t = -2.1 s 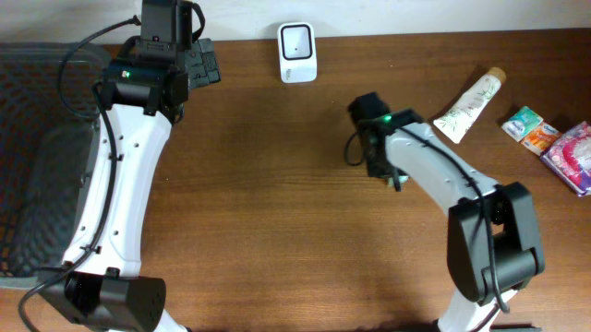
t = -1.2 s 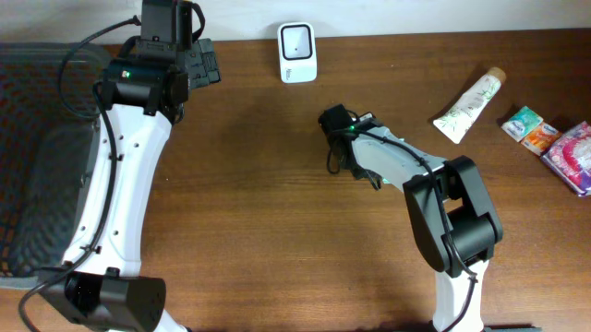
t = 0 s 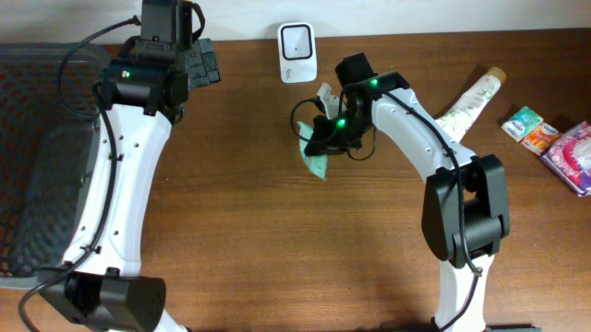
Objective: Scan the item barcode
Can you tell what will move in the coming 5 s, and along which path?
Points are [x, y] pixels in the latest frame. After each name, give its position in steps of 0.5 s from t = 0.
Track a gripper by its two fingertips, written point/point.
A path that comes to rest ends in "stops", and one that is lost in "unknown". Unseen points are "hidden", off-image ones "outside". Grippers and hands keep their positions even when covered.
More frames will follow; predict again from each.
teal wipes packet: [314, 150] [275, 188] [274, 186] [274, 184] [291, 173] [356, 169] [350, 177] [330, 140] [312, 91] [293, 41] [475, 75]
right gripper: [307, 151]/[312, 138] [351, 169]/[328, 161] [319, 175]/[307, 167] [287, 182]/[285, 172] [289, 176]/[289, 164] [358, 180]/[359, 166] [346, 163]/[354, 152] [328, 128]/[334, 118] [313, 90]/[315, 82] [297, 53]/[295, 45] [487, 78]/[484, 71]

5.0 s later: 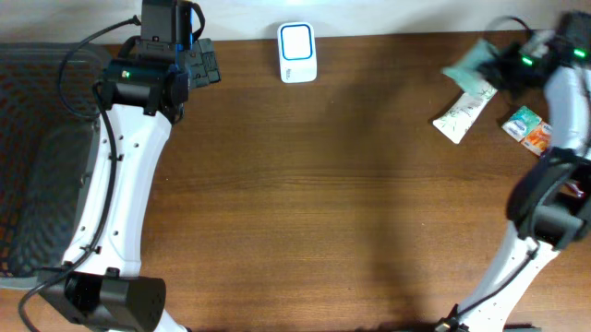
teal wipes packet: [473, 67] [500, 148] stops
left gripper: [155, 81]/[215, 76] [155, 81]/[215, 76] [155, 81]/[215, 76] [155, 81]/[215, 76] [155, 81]/[215, 76] [155, 81]/[215, 76] [163, 85]/[228, 82] [178, 92]/[251, 94] [199, 144]/[262, 157] [194, 190]/[245, 207] [166, 202]/[220, 208]
right gripper: [483, 73]/[480, 66] [516, 143]/[513, 124] [486, 195]/[485, 163] [435, 261]/[422, 222] [414, 224]/[446, 203] [413, 200]/[470, 194] [420, 197]/[478, 196] stops

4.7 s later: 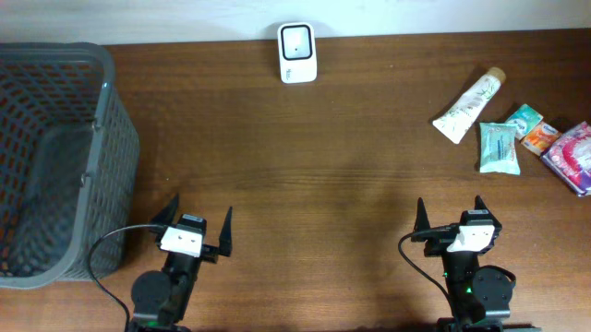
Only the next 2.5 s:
left gripper: [178, 195]/[231, 207] [156, 208]/[211, 208] [150, 208]/[204, 207] stops

